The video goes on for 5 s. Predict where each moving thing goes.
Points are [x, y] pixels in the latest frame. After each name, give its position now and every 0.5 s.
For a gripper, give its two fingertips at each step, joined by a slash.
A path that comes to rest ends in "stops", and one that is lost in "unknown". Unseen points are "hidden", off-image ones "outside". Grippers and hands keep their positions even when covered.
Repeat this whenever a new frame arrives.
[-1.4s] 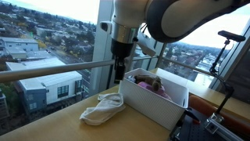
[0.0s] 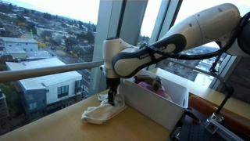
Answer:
white towel: [105, 110] [109, 118] [113, 126] [115, 127] [115, 117] [125, 82] [145, 51] [168, 43] [171, 48] [171, 59] [171, 79]
gripper: [115, 94]/[113, 105] [116, 101]/[113, 112] [120, 121]/[119, 133] [123, 130]/[123, 134] [123, 117]/[123, 117] [129, 69]/[129, 69] [152, 42]/[152, 42] [174, 34]/[174, 34] [176, 40]/[176, 40] [177, 49]/[177, 49] [179, 53]/[177, 51]

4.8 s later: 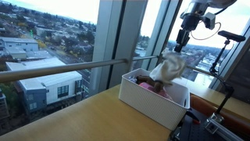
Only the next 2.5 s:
white towel: [169, 69] [174, 95] stops

